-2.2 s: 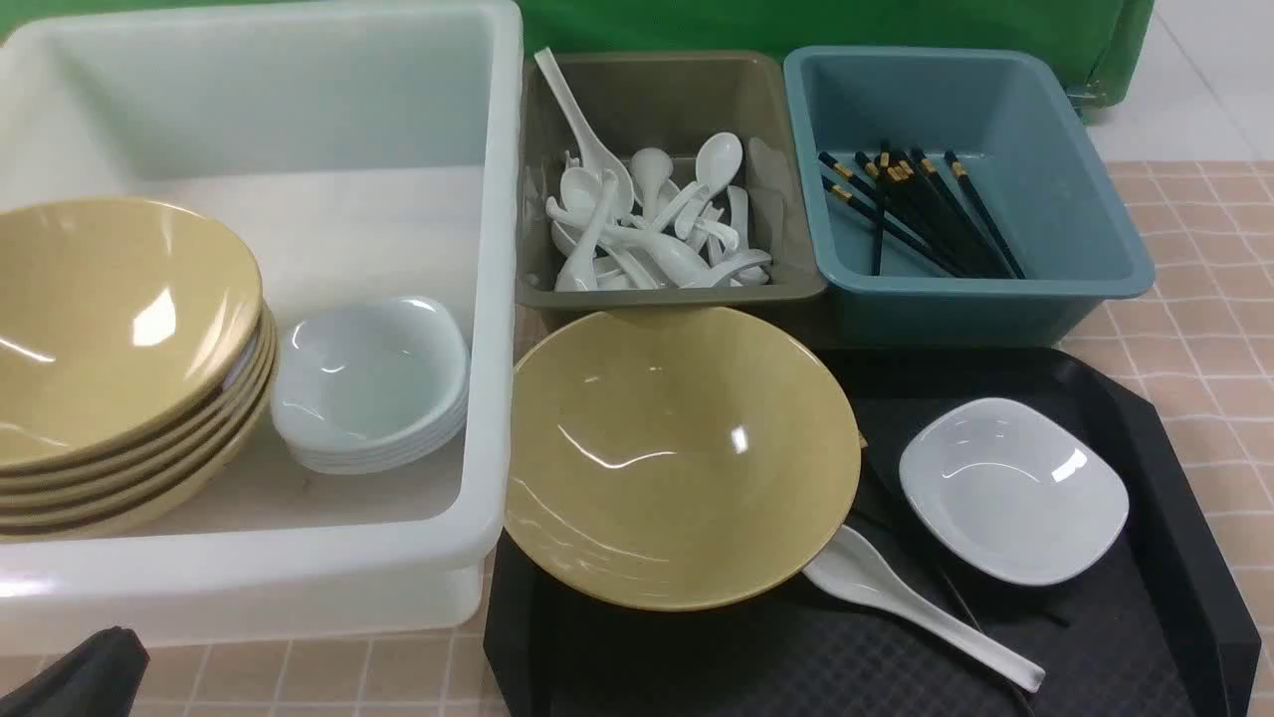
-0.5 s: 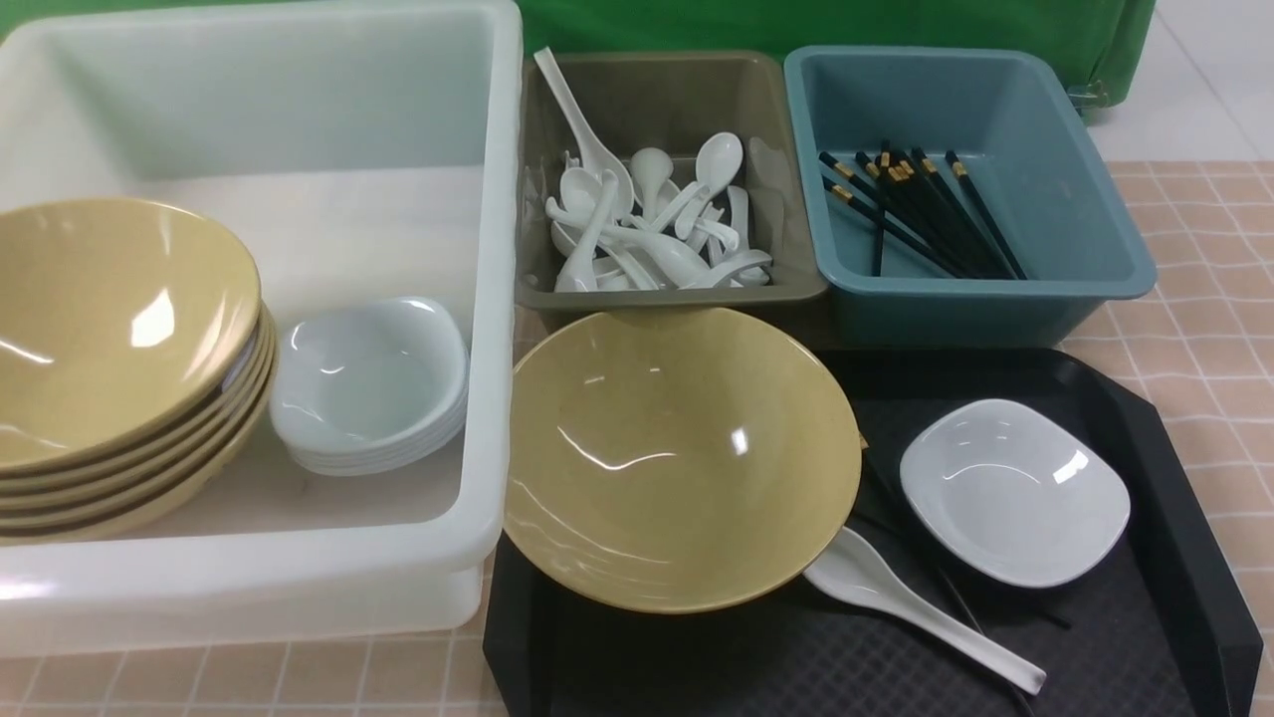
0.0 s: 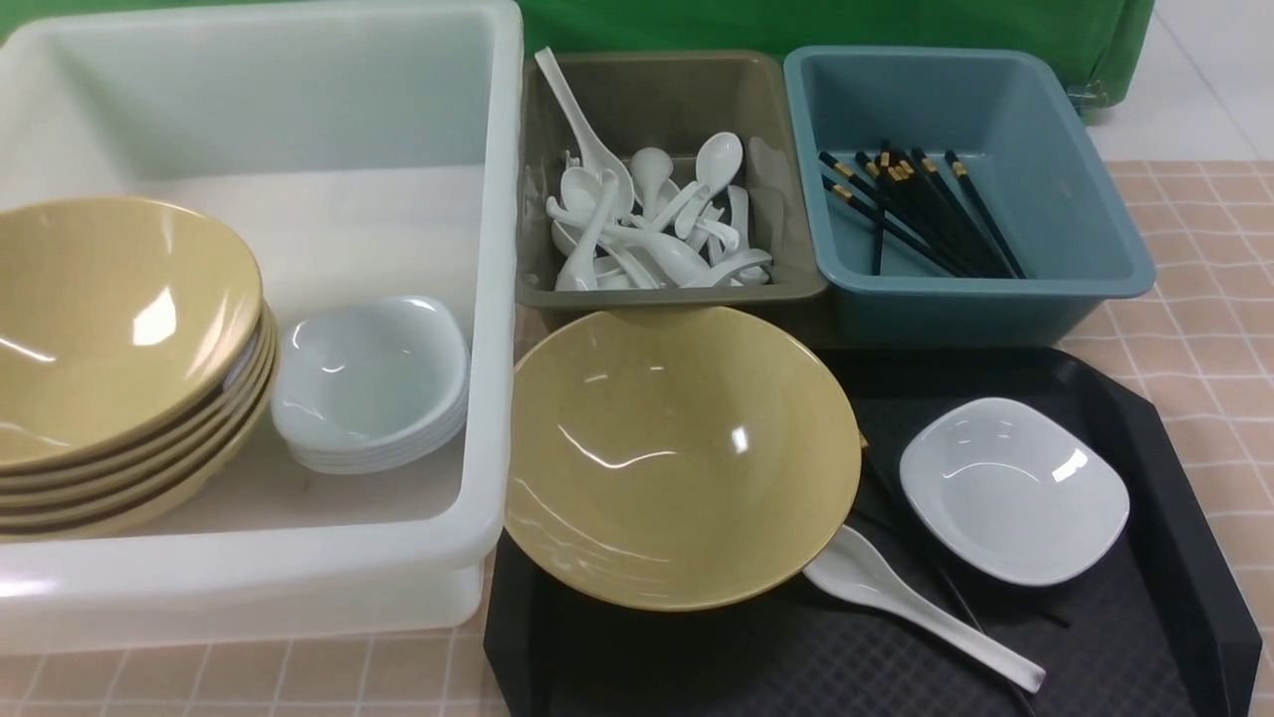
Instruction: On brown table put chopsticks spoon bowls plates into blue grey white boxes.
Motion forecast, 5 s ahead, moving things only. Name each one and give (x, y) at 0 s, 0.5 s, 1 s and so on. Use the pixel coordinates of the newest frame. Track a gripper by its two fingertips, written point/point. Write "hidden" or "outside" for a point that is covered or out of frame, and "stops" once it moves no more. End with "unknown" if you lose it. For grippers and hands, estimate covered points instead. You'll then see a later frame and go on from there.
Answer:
large yellow bowl: (681, 458) (681, 458) (681, 458) (710, 471) (739, 484) (742, 484) (710, 390) (370, 149) (61, 250) (62, 311) (62, 311)
white soup spoon: (912, 601) (912, 601) (912, 601) (940, 618) (967, 635) (971, 636) (980, 636) (973, 632) (975, 629) (975, 629) (962, 618)
black chopstick with gold band: (936, 562) (936, 562) (936, 562) (949, 559) (961, 556) stops
robot's left gripper: outside (511, 258)/(512, 258) (741, 458)/(741, 458) (932, 475)/(933, 476) (593, 317)/(655, 353) (619, 419)/(658, 441) (648, 303)/(649, 303) outside outside outside (14, 146)/(14, 147)
robot's right gripper: outside outside (1218, 572)/(1225, 569) (1218, 570)/(1224, 567) (1218, 570)/(1224, 566) (1217, 567)/(1225, 563) (1215, 566)/(1223, 561) (1214, 565)/(1222, 561) (1213, 560)/(1221, 556) (1178, 609)/(1203, 597) (1026, 688)/(1080, 660)

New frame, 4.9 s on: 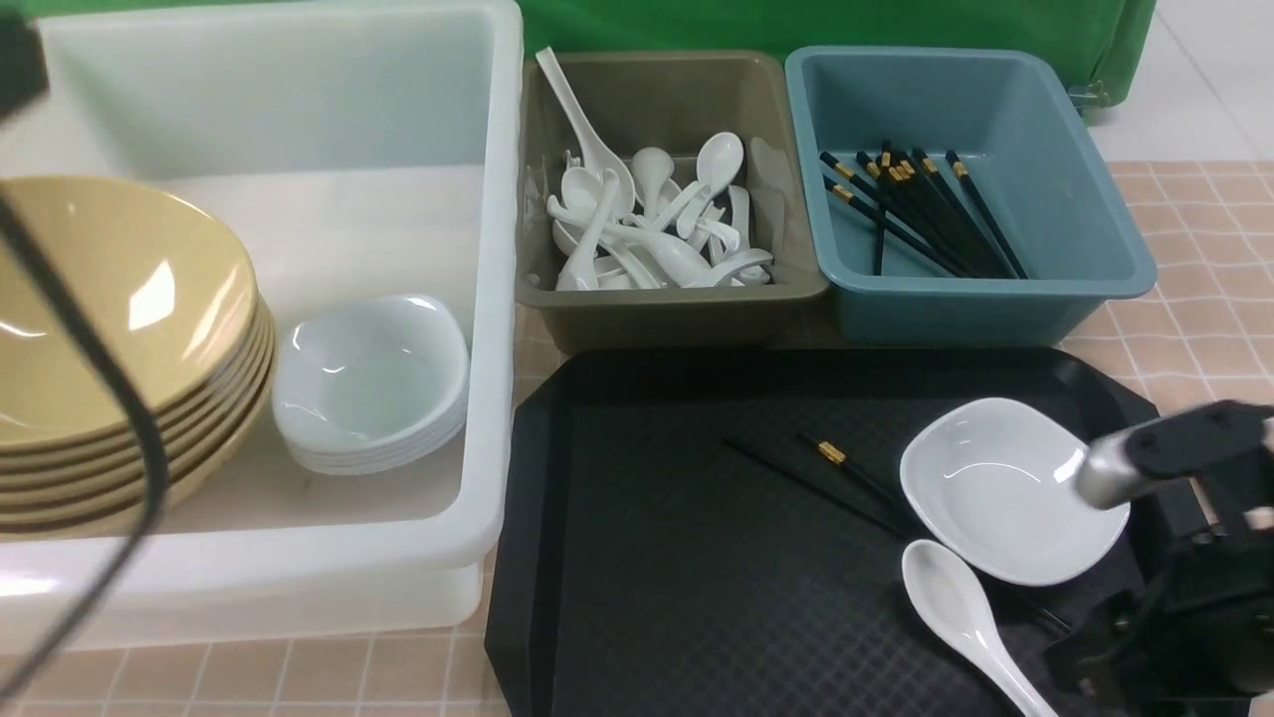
white soup spoon: (975, 629) (907, 571) (802, 442) (687, 294) (641, 235) stops
small white dish: (1015, 490) (1015, 490) (1015, 490) (1015, 490) (1013, 491) (906, 375) (671, 299) (395, 302) (361, 329) (365, 359) (366, 370)
black chopstick: (898, 532) (898, 532) (898, 532) (898, 532) (898, 532) (886, 546) (878, 556) stops
black chopstick with gold band: (961, 556) (961, 556) (961, 556) (961, 556) (959, 557) (928, 568) (908, 576) stops
robot's left gripper: (16, 42)/(17, 42) outside outside outside outside outside outside outside outside outside outside
robot's right gripper: (1059, 667)/(1115, 643) (963, 684)/(973, 676) (737, 113)/(754, 103) (850, 244)/(910, 218) (1021, 444)/(1080, 420) (1015, 451)/(1026, 449) (557, 139)/(566, 138) (422, 249)/(432, 243) (396, 272)/(462, 239) (736, 136)/(809, 97) (817, 573)/(860, 536)

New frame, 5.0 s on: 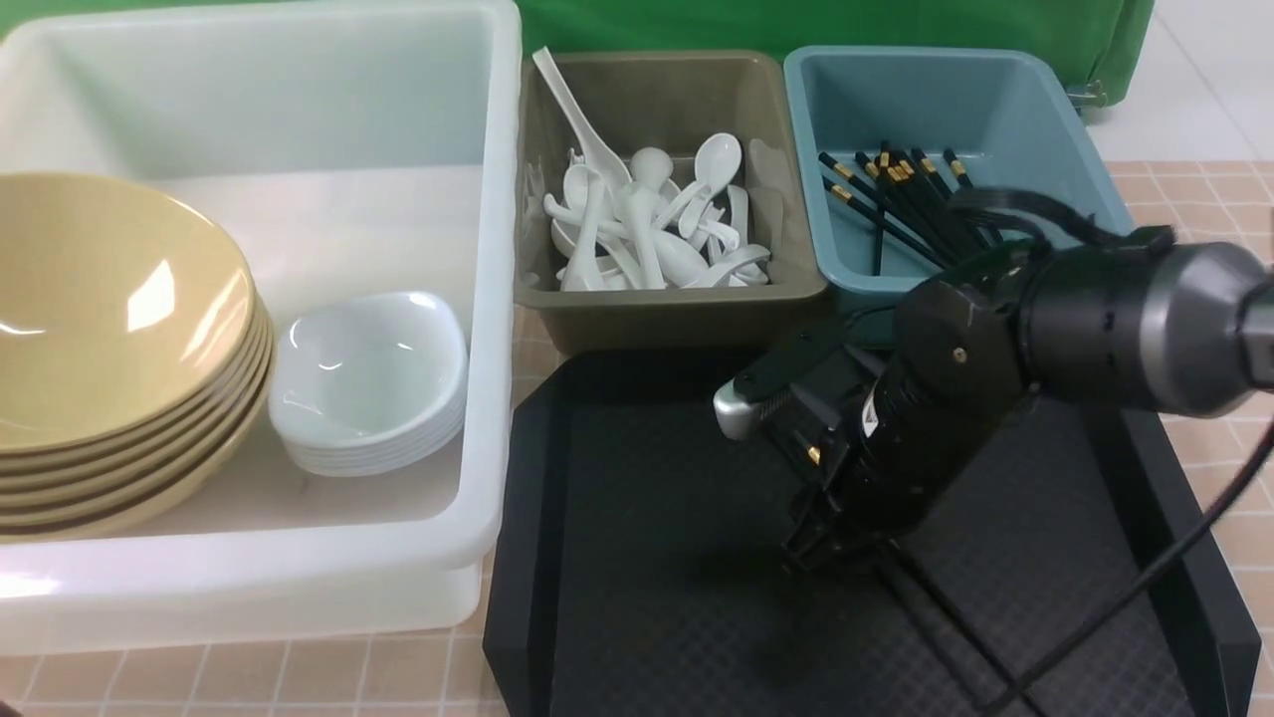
black chopstick: (868, 556) (844, 558) (963, 175) (940, 211) stops
black chopstick with gold band: (918, 574) (930, 574) (930, 574) (930, 574) (926, 564) (919, 379) (918, 130) (915, 166) (908, 205) stops
robot's right gripper: (817, 573)/(860, 536) (827, 534)/(834, 528) (925, 34)/(938, 29) (937, 307)/(992, 290) (872, 527)/(889, 516) (848, 397)/(856, 391) outside outside outside (1272, 651)/outside outside

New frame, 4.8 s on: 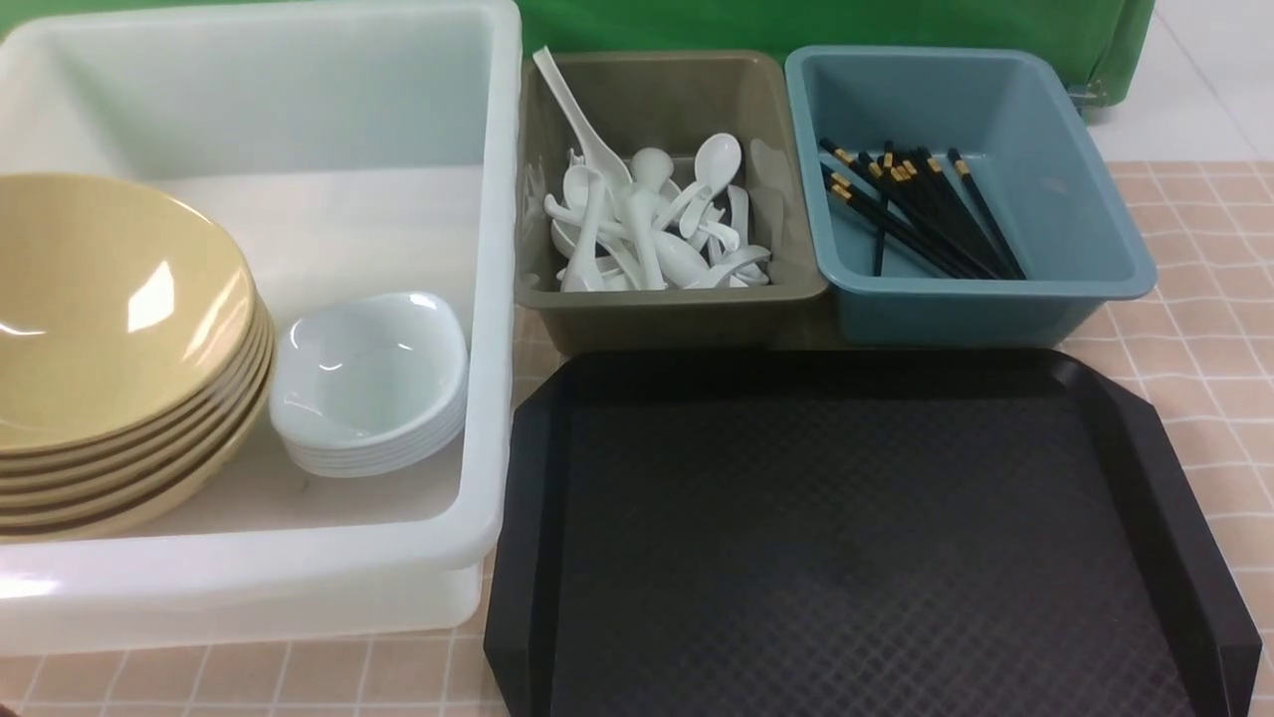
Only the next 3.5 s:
robot's left gripper: outside outside outside (36, 614)/(36, 614) (107, 655)/(107, 655) stops

